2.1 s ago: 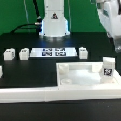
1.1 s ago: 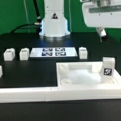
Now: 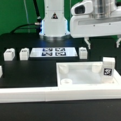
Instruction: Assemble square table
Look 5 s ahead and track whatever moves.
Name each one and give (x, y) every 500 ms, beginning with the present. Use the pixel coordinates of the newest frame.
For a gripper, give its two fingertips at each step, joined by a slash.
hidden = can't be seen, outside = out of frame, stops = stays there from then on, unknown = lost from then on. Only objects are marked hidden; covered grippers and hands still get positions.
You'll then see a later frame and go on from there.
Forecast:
white table leg: (83, 53) (83, 53) (83, 53) (83, 53) (83, 53) (83, 53) (84, 53) (83, 50) (81, 41) (78, 34) (77, 28)
gripper: (94, 48)/(115, 47) (80, 50)/(97, 48) (78, 49)/(95, 47) (77, 49)/(93, 48) (78, 51)/(93, 51) (78, 52)/(93, 52) (81, 52)/(88, 52) (81, 52)/(88, 52) (76, 34)/(84, 33) (75, 32)/(83, 31) (70, 21)/(80, 20)

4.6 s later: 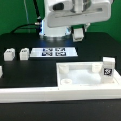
white table leg: (78, 35) (76, 26) (65, 40) (63, 47) (60, 53) (66, 54) (64, 58) (65, 63) (68, 66) (69, 69) (67, 70)
gripper: (74, 33)/(82, 31) (70, 22)/(80, 20) (61, 32)/(71, 31) (45, 36)/(56, 37) (53, 43)/(65, 44) (60, 44)/(72, 44) (49, 53)/(60, 52) (57, 54)/(68, 53) (62, 59)/(73, 58) (61, 62)/(71, 60) (61, 64)/(71, 63)

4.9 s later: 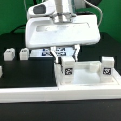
gripper: (61, 64)/(71, 62) (57, 64)/(75, 62) (54, 64)/(77, 62) (53, 63)/(77, 59) (58, 67)/(81, 60) (59, 68)/(75, 64) (59, 69)/(70, 68) (58, 68)/(65, 69) (59, 67)/(63, 69) (61, 64)/(82, 66) (54, 67)/(78, 65)

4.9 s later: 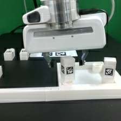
gripper: (55, 66)/(79, 65) (56, 68)/(76, 65) (61, 67)/(72, 66) (64, 66)/(70, 68) (67, 66)/(72, 69) (60, 64)/(80, 68) (56, 67)/(80, 65) (62, 66)/(75, 66) (62, 66)/(71, 68) (63, 65)/(67, 69) (60, 65)/(76, 70)

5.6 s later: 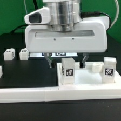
gripper: (56, 67)/(80, 67) (58, 68)/(77, 67) (62, 67)/(72, 68) (66, 66)/(69, 70) (67, 66)/(70, 70) (63, 64)/(80, 70) (60, 68)/(83, 70) (63, 68)/(82, 69) (65, 68)/(75, 69) (67, 68)/(73, 70) (73, 68)/(75, 72)

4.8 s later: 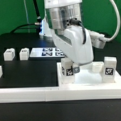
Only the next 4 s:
gripper: (72, 67)/(75, 71) (74, 69)/(74, 73) (74, 69)/(72, 73) (76, 67)/(71, 76) (78, 58)/(77, 67) (78, 58)/(77, 67) (75, 53)/(85, 61) (72, 55)/(89, 59) (60, 63)/(82, 64)

